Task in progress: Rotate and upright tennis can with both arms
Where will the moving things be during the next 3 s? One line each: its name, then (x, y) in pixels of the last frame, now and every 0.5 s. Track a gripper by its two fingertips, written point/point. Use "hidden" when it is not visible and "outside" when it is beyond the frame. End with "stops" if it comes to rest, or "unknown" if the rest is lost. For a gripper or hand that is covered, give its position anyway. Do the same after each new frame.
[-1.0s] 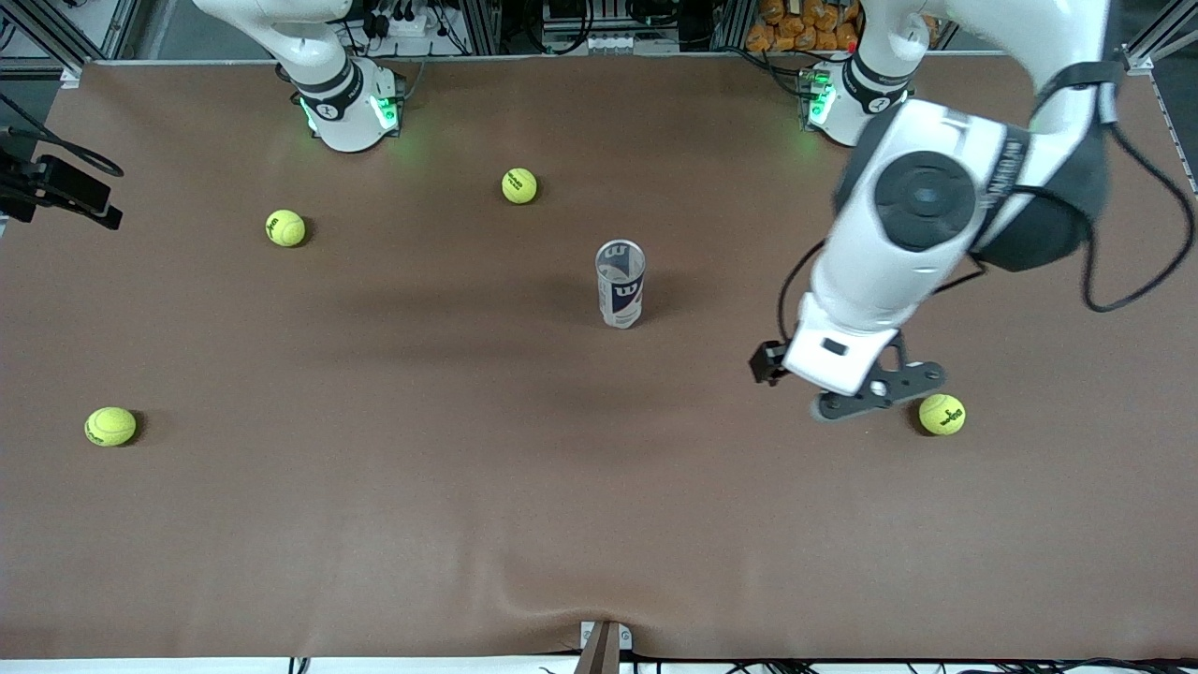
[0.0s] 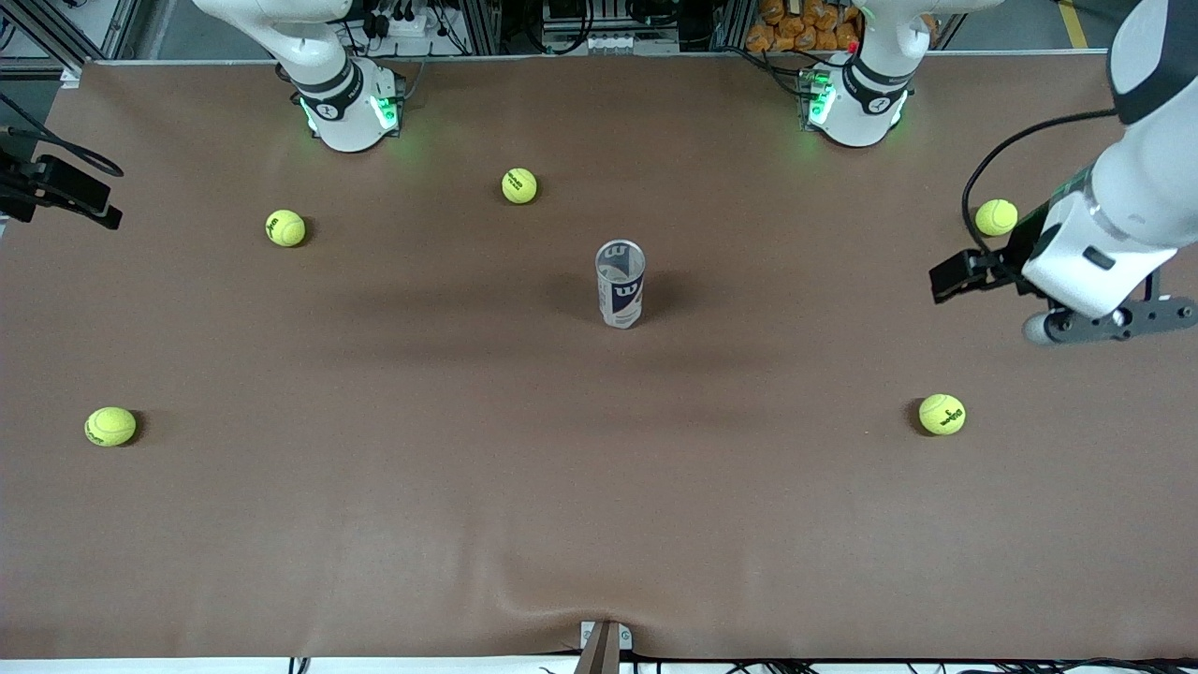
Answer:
robot's left gripper: (939, 295)/(1015, 286) (963, 235)/(1041, 227) (1022, 249)/(1102, 246) (1064, 242)/(1150, 241) stops

